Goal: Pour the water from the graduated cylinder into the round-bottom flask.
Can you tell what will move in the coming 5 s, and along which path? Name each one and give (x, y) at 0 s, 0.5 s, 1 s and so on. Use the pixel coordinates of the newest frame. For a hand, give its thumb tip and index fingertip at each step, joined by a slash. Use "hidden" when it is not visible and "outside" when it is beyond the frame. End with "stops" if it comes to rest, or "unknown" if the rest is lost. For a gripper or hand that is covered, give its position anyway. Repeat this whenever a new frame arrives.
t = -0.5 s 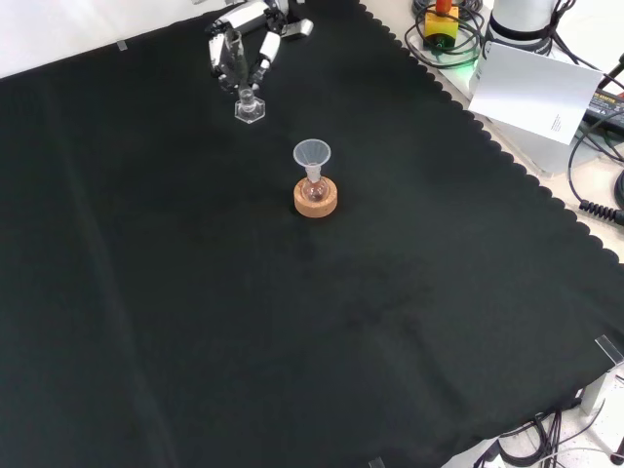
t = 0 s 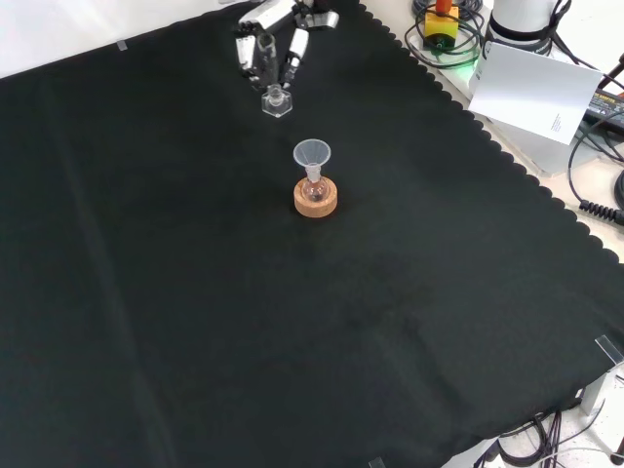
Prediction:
clear graduated cylinder: (272, 74) (289, 87) (306, 101) (304, 101) (308, 101) (315, 102) (319, 103) (316, 101) stops
five-fingered robot hand: (285, 83)/(256, 80) (302, 98)/(276, 99) (319, 114)/(295, 119) (318, 115)/(295, 123) (323, 114)/(300, 124) (330, 115)/(308, 127) (333, 115)/(311, 128) (329, 111)/(306, 125) (326, 109)/(304, 122) stops

